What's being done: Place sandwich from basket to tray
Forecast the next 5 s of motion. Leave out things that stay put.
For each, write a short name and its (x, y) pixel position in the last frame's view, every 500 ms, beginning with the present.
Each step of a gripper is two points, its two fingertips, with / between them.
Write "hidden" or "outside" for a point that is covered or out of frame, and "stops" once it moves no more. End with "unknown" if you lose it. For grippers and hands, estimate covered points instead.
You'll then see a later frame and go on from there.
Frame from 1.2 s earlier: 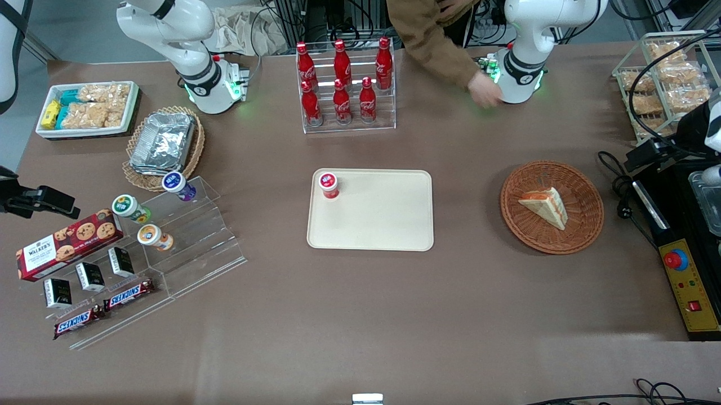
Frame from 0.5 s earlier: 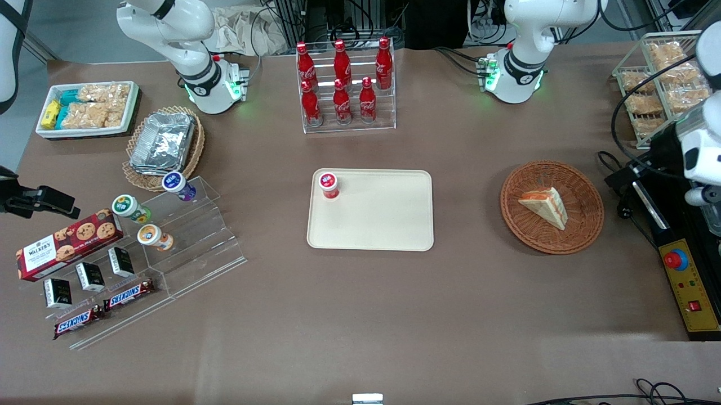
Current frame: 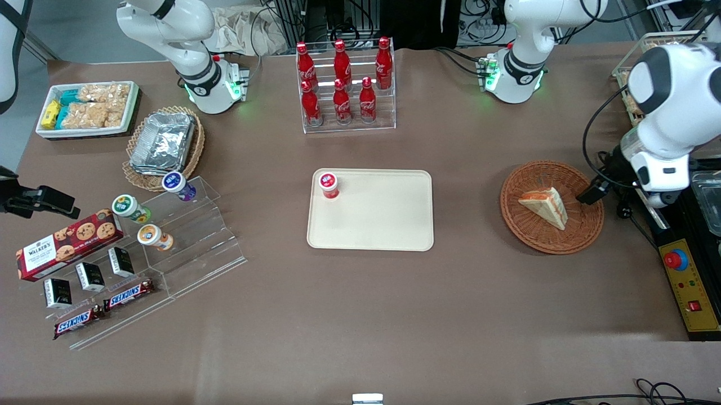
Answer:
triangular wrapped sandwich: (546, 207) (546, 207) (546, 207) (546, 211) (566, 196) (582, 179) (530, 168) (446, 198) (420, 212) (416, 216) (416, 216)
gripper: (581, 200)/(600, 175) (563, 208)/(575, 182) (541, 214)/(553, 192) (543, 211)/(548, 201) (557, 203)/(560, 198) (587, 172)/(593, 167) (524, 151)/(533, 150) (444, 176)/(452, 176) (414, 202)/(420, 202) (404, 204)/(422, 204) (406, 208)/(438, 203)

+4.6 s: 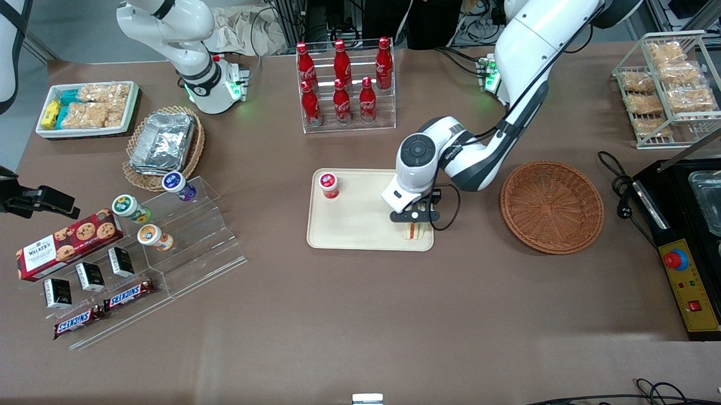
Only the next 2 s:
gripper: (403, 205)/(423, 205) (412, 206)/(445, 199) (502, 178)/(538, 159) (612, 153)/(652, 136) (640, 152)/(677, 133)

